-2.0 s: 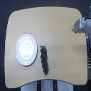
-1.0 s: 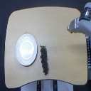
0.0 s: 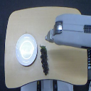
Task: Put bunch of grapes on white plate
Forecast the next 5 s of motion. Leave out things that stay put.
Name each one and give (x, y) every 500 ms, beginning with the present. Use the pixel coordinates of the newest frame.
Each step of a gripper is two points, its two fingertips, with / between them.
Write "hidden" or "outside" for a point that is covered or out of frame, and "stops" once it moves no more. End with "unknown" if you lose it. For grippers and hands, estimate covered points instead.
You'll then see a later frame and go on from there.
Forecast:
bunch of dark grapes: (44, 60) (44, 60) (44, 60) (44, 60) (44, 60) (44, 60) (44, 60) (44, 60) (46, 60) (46, 60) (47, 58)
robot gripper: (50, 42)/(60, 42) (44, 47)/(55, 47) (39, 53)/(49, 52) (37, 54)/(47, 53) (37, 53)/(47, 52) (38, 52)/(47, 51) (39, 51)/(47, 51) (40, 50)/(47, 50) (43, 50)/(46, 49) (45, 48)/(46, 48) (46, 47)/(47, 47)

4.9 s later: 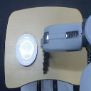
bunch of dark grapes: (46, 59) (47, 56) (48, 49) (47, 45) (46, 43) (42, 40) (34, 39) (27, 44) (27, 48) (27, 51) (27, 51)
robot gripper: (45, 47)/(47, 47) (46, 45)/(47, 45) (46, 40)/(47, 40) (46, 37)/(47, 37) (45, 35)/(46, 35) (39, 32)/(41, 32) (32, 31)/(33, 31) (25, 36)/(26, 36) (24, 41)/(25, 41) (23, 44)/(25, 44) (24, 45)/(25, 45)

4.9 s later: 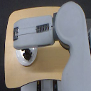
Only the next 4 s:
bunch of dark grapes: (27, 51) (28, 50) (28, 49) (29, 48) stops
robot gripper: (24, 45)/(25, 45) (23, 44)/(27, 44) (22, 43)/(28, 43) (20, 42)/(30, 42) (20, 38)/(31, 38) (24, 33)/(36, 33) (33, 30)/(45, 31) (48, 31)/(59, 31) (60, 31)/(71, 32)

